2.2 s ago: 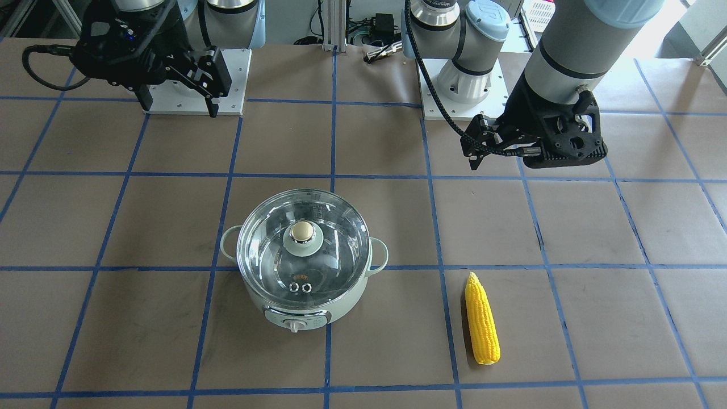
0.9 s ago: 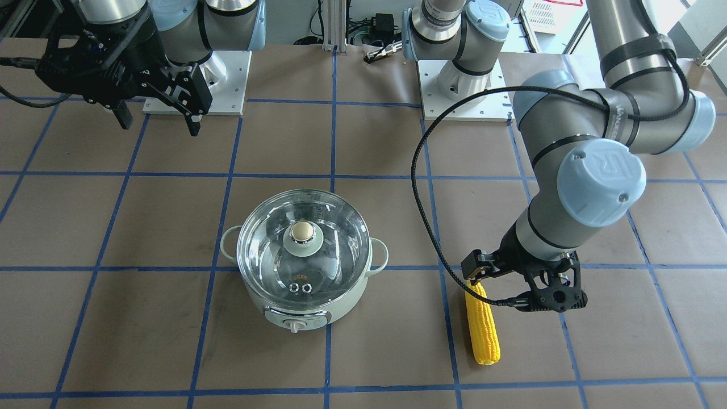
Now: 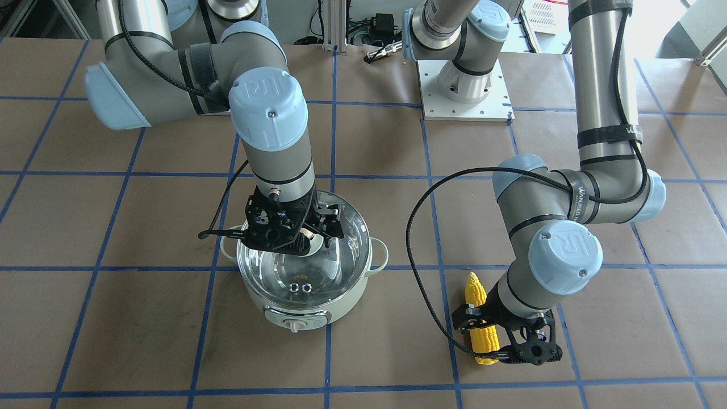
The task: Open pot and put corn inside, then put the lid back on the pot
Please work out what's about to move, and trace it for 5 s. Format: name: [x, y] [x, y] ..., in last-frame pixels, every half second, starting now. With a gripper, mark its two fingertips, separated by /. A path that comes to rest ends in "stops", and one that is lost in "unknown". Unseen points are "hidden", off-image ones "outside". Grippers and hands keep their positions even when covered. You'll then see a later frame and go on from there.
glass pot lid: [303, 243] [303, 243] [303, 243] [303, 242] [276, 223] [197, 168] [175, 156] [163, 152] [153, 148] stops
yellow corn cob: [482, 319] [483, 320] [484, 320] [487, 313] [484, 281] [456, 236] [411, 234] [363, 239] [322, 246] [317, 260] [317, 262]
robot's left gripper: [510, 325]/[464, 328] [506, 333]/[462, 336] [499, 334]/[469, 337] [498, 335]/[482, 337] [504, 295]/[488, 297] [474, 254]/[457, 256] [400, 232]/[382, 233] [353, 255]/[335, 255] [329, 258]/[311, 258] [319, 261]/[302, 261] [317, 276]/[290, 276]
robot's right gripper: [324, 242]/[275, 236] [328, 248]/[281, 241] [325, 242]/[282, 236] [316, 242]/[291, 238] [310, 227]/[283, 224] [217, 159]/[187, 154] [164, 134]/[133, 132] stops

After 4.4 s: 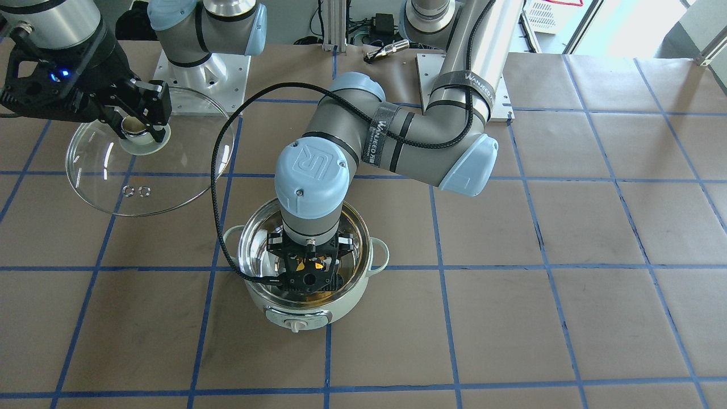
glass pot lid: [149, 151] [149, 151] [151, 152] [211, 190] [272, 227] [298, 242] stops
robot's left gripper: [319, 260]/[302, 261] [317, 274]/[292, 274] [328, 273]/[281, 272] [391, 268]/[337, 268] [523, 245]/[468, 251] [547, 186]/[490, 194] [531, 168]/[477, 173] [519, 165]/[465, 169] [520, 164]/[466, 168] [518, 168]/[465, 172] [517, 172]/[464, 176]
robot's right gripper: [160, 139]/[129, 135] [160, 139]/[129, 136] [160, 139]/[129, 136] [163, 149]/[132, 146] [280, 214]/[252, 210] [318, 248]/[292, 244] stops

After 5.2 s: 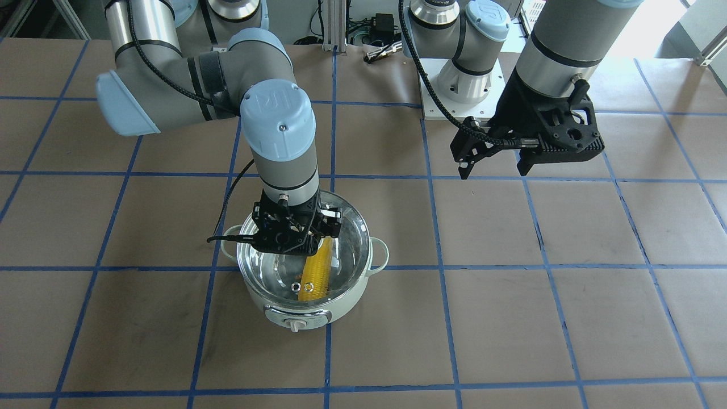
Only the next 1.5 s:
robot's right gripper: [316, 245]/[290, 243] [321, 234]/[272, 230] [258, 159]/[199, 151] [188, 123]/[123, 116]

